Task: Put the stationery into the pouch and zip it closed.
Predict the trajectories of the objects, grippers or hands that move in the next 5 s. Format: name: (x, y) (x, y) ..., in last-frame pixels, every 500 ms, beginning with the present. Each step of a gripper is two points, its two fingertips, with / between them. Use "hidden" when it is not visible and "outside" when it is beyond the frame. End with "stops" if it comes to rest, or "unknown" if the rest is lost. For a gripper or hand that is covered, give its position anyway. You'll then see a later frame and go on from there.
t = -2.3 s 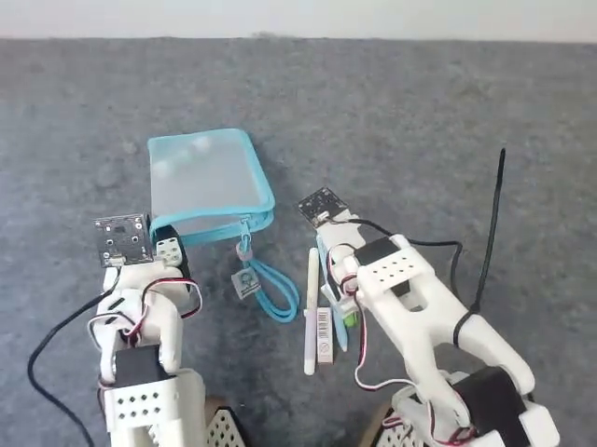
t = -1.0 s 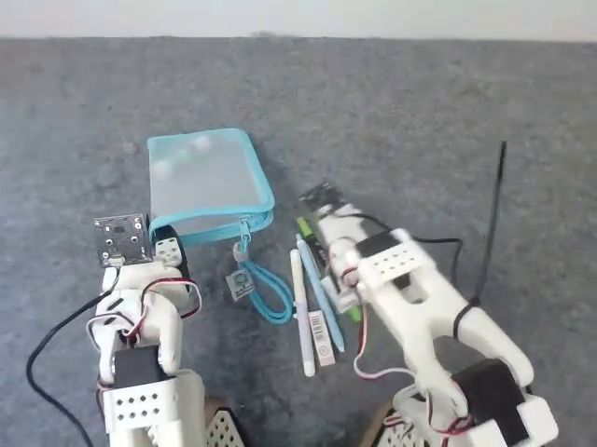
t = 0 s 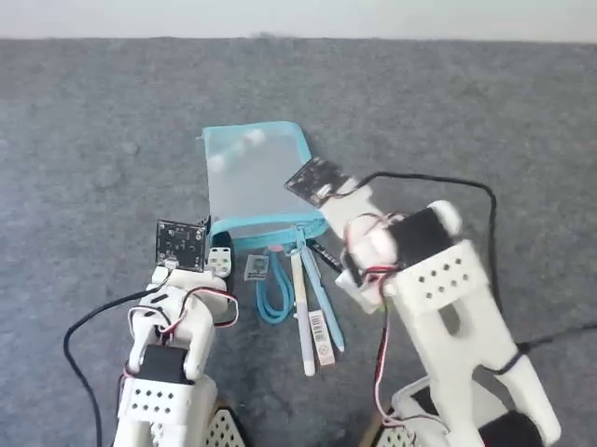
black and green marker: (340, 268) (328, 272) (317, 277) (307, 270) (281, 241) (266, 217) (264, 199) (263, 182) (262, 175) stops
right gripper: (330, 266)/(339, 260) (326, 275)/(334, 268) (322, 284)/(329, 276) (315, 280)/(322, 272) (290, 253)/(298, 244) (283, 253)/(294, 243) (296, 275)/(310, 264) (308, 297)/(326, 285) (320, 301)/(339, 289) (332, 291)/(350, 282) (328, 279)/(348, 269)

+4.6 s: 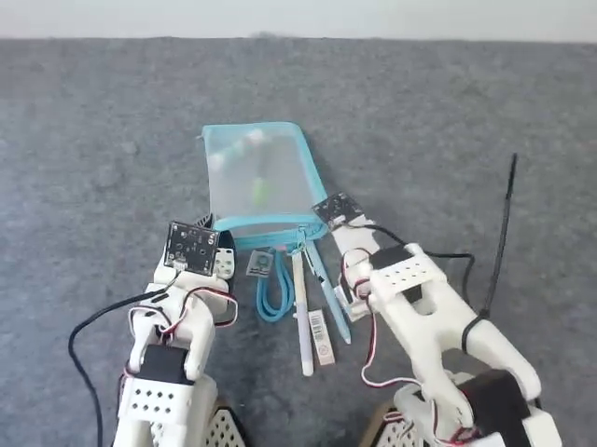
light blue pen: (326, 286) (326, 286) (325, 286) (328, 283) (350, 271) (351, 269) (352, 269) (356, 267) (360, 265) (364, 264) (366, 266)
right gripper: (334, 290)/(353, 280) (325, 283)/(345, 272) (312, 297)/(332, 285) (322, 295)/(339, 286) (347, 281)/(361, 273) (348, 279)/(361, 272) (349, 279)/(362, 272) (353, 278)/(366, 271) (358, 277)/(371, 270) (361, 277)/(375, 270) (362, 283)/(378, 275)

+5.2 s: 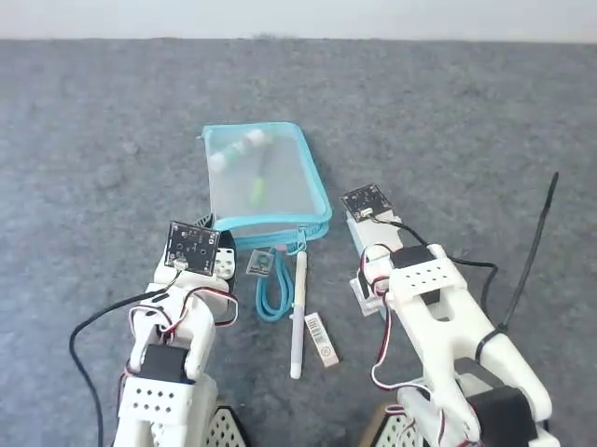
translucent pouch with blue zipper: (265, 184) (265, 184) (265, 184) (265, 184) (265, 184) (265, 184) (265, 184) (262, 184) (254, 184) (245, 185) (240, 185)
black and green marker: (262, 175) (262, 175) (262, 175) (262, 175) (262, 175) (262, 175) (262, 175) (260, 175) (254, 174) (248, 174) (243, 174)
light blue pen: (367, 266) (368, 268) (369, 268) (369, 268) (369, 268) (369, 268) (369, 268) (366, 261) (357, 243) (326, 256) (283, 281)
white and green glue stick: (237, 150) (237, 150) (237, 150) (237, 150) (237, 150) (237, 150) (237, 150) (235, 150) (232, 149) (227, 148) (224, 149)
left gripper: (213, 218)/(221, 224) (213, 218)/(221, 224) (213, 218)/(221, 224) (213, 218)/(221, 224) (213, 218)/(221, 224) (213, 218)/(221, 225) (214, 219)/(222, 225) (208, 218)/(216, 224) (193, 215)/(202, 221) (181, 214)/(190, 220) (174, 214)/(185, 221)
right gripper: (363, 285)/(379, 277) (365, 288)/(382, 280) (384, 277)/(404, 271) (365, 281)/(385, 271) (362, 294)/(383, 284) (366, 296)/(384, 286) (371, 294)/(384, 287) (373, 288)/(383, 283) (371, 276)/(381, 270) (339, 283)/(349, 275) (292, 294)/(300, 284)

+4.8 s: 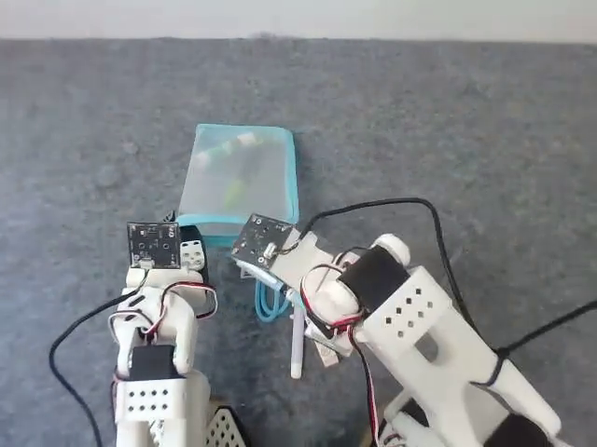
translucent pouch with blue zipper: (240, 185) (240, 185) (252, 185) (265, 184) (278, 183) (270, 185) (246, 186) (230, 186) stops
black and green marker: (243, 174) (243, 174) hidden hidden hidden (264, 175) (248, 173) (235, 172) stops
light blue pen: (286, 292) (279, 264) hidden hidden hidden (274, 188) (256, 186) (242, 184) stops
white and green glue stick: (224, 149) (224, 149) (234, 150) (244, 150) (254, 151) (250, 150) (232, 150) (217, 150) stops
left gripper: (174, 214)/(185, 221) (174, 214)/(185, 221) (195, 216)/(205, 223) (215, 217)/(225, 224) (236, 219)/(244, 226) (215, 217)/(223, 223) (182, 214)/(191, 220) (164, 212)/(174, 218) stops
right gripper: (294, 304)/(302, 294) (289, 278)/(298, 269) (283, 259)/(293, 250) (277, 241)/(289, 231) (271, 222)/(285, 211) (284, 248)/(303, 235) (295, 308)/(313, 294) (293, 338)/(311, 323) (298, 337)/(316, 322) (305, 330)/(324, 315) (305, 328)/(323, 313)

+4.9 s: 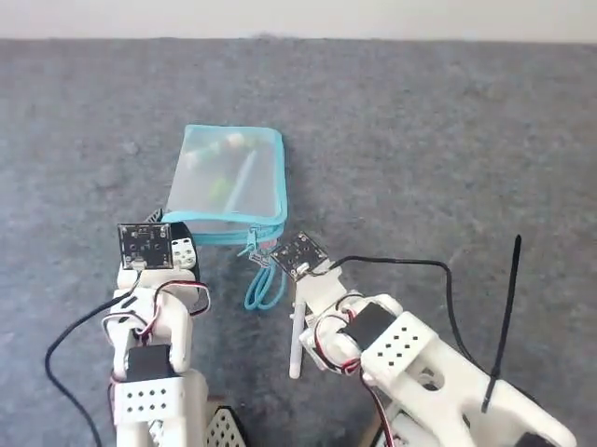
cream and lilac pen: (299, 315) (299, 315) (299, 315) (299, 315) (299, 315) (300, 315) (300, 315) (326, 283) (361, 249) (386, 235) (387, 237)
right gripper: (307, 326)/(326, 311) (298, 335)/(315, 320) (307, 341)/(323, 328) (348, 279)/(364, 272) (351, 258)/(367, 251) (319, 275)/(337, 267) (294, 291)/(311, 282) (314, 261)/(329, 254) (347, 226)/(362, 221) (374, 213)/(390, 209) (382, 224)/(398, 219)

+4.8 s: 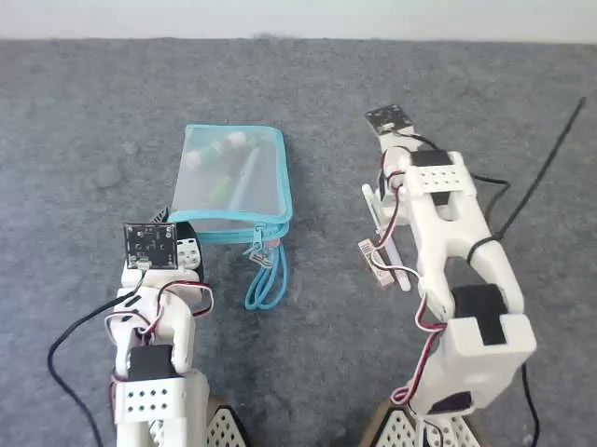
translucent pouch with blue zipper: (232, 185) (232, 185) (232, 185) (240, 183) (248, 181) (249, 181) (249, 181) (249, 181) (241, 178) stops
black and green marker: (233, 171) (233, 171) (233, 171) (240, 170) (246, 168) (247, 168) (247, 168) (247, 168) hidden (235, 165) (235, 165)
light blue pen: (242, 183) (242, 183) (242, 183) (250, 180) (258, 177) (259, 177) (259, 177) (259, 177) hidden (257, 171) (257, 171)
cream and lilac pen: (386, 237) (388, 237) (389, 236) (357, 245) (325, 255) (307, 261) (293, 265) (278, 223) (242, 199) (245, 176) (245, 171)
left gripper: (168, 210)/(178, 217) (168, 210)/(178, 217) (168, 210)/(178, 217) (181, 211)/(191, 217) (194, 211)/(204, 218) stops
right gripper: (380, 216)/(397, 211) (385, 236)/(400, 230) (391, 255)/(403, 250) (363, 263)/(374, 256) (335, 271)/(344, 262) (319, 276)/(328, 266) (306, 280)/(314, 270) (286, 237)/(295, 228) (243, 210)/(255, 199) (259, 203)/(276, 191) (325, 248)/(344, 237)

